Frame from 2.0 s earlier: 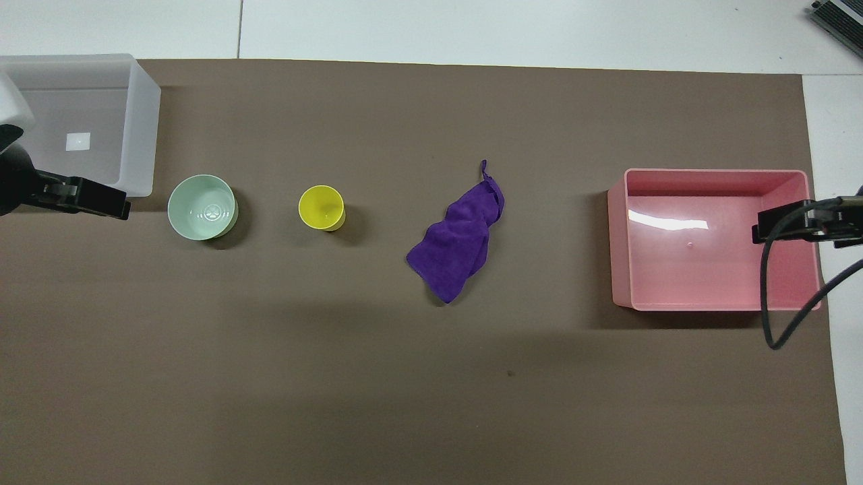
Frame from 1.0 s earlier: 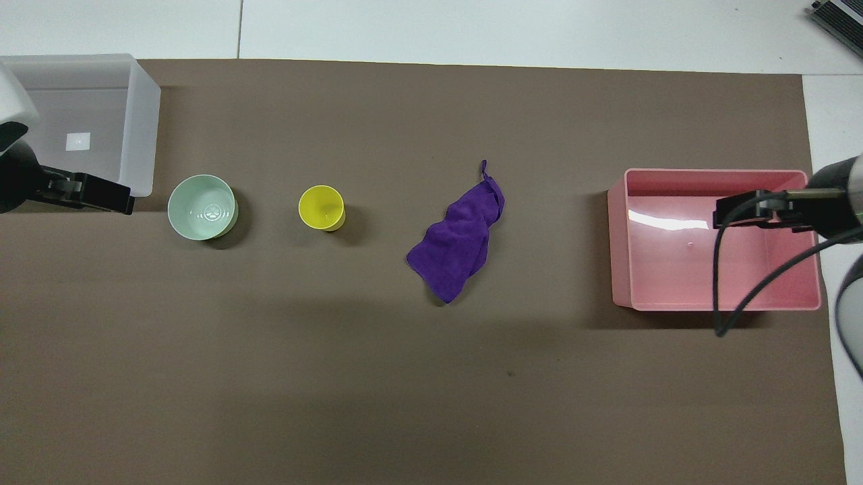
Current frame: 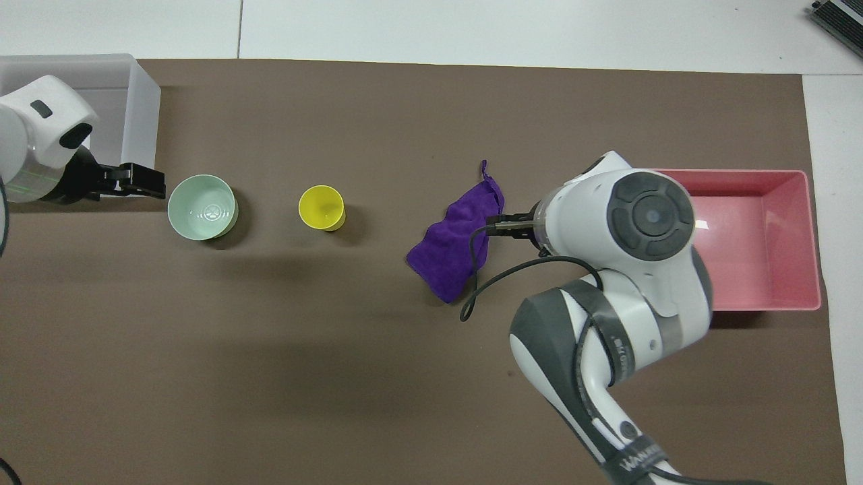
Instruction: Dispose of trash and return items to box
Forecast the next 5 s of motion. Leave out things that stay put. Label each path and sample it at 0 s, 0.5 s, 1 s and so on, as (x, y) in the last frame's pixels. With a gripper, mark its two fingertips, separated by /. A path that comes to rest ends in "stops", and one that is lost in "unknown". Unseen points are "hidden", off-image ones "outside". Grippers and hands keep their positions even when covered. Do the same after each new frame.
pale green bowl: (202, 207) (202, 207) (202, 207) (209, 205) (196, 188) (135, 134) (73, 106) (52, 114) (63, 124) (66, 131) (70, 131)
purple cloth: (457, 238) (457, 238) (460, 238) (484, 242) (545, 231) (689, 222) (738, 237) (708, 254) (692, 251) stops
robot's left gripper: (175, 196)/(122, 206) (190, 205)/(147, 225) (206, 211)/(172, 231) (194, 220)/(192, 221) (170, 194)/(169, 195) (110, 146)/(109, 146) (56, 123)/(56, 124) (41, 137)/(41, 138) (52, 141)/(49, 143) (53, 124)/(20, 136) (89, 114)/(34, 116)
robot's right gripper: (528, 230)/(477, 230) (498, 241)/(452, 243) (482, 245)/(462, 246) (489, 243)/(486, 243) (577, 225)/(573, 225) (738, 213)/(734, 212) (758, 236)/(754, 235) (718, 259)/(714, 258) (726, 254)/(706, 250) (757, 236)/(699, 229) (821, 247)/(750, 238)

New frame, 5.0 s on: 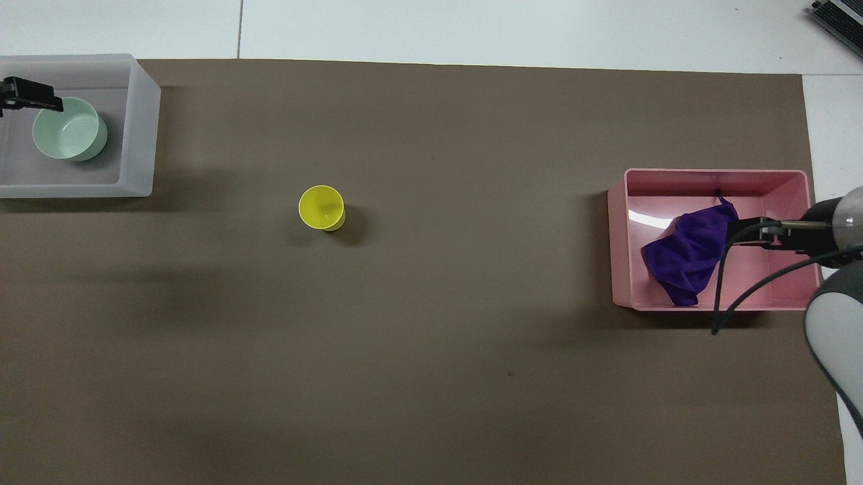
robot's left gripper: (82, 112)/(28, 115) (143, 160)/(81, 150) (135, 197)/(67, 182) (134, 206)/(65, 189) (130, 212)/(61, 196) (156, 204)/(88, 192) (162, 201)/(95, 192) (237, 185)/(176, 181) (292, 188)/(241, 185) (331, 207)/(287, 205) (315, 209)/(307, 209)
robot's right gripper: (814, 247)/(743, 239) outside/(812, 238) outside/(799, 242) (857, 252)/(777, 246) (855, 254)/(775, 247) (859, 259)/(779, 252) stops

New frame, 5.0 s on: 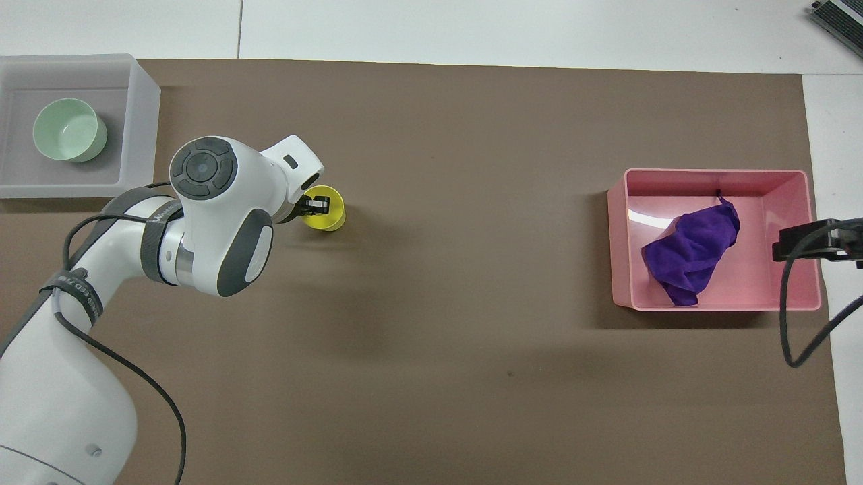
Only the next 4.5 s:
yellow cup: (322, 209) (246, 168) (116, 121) (64, 113) (40, 121) (62, 128) stops
robot's left gripper: (317, 210)/(305, 210) (247, 179)/(246, 179) (103, 131)/(101, 131) (23, 136)/(22, 136) (46, 133)/(45, 134) (58, 139)/(53, 143) (48, 108)/(3, 126) (97, 147)/(40, 147) (144, 215)/(81, 201) (107, 210)/(37, 195)

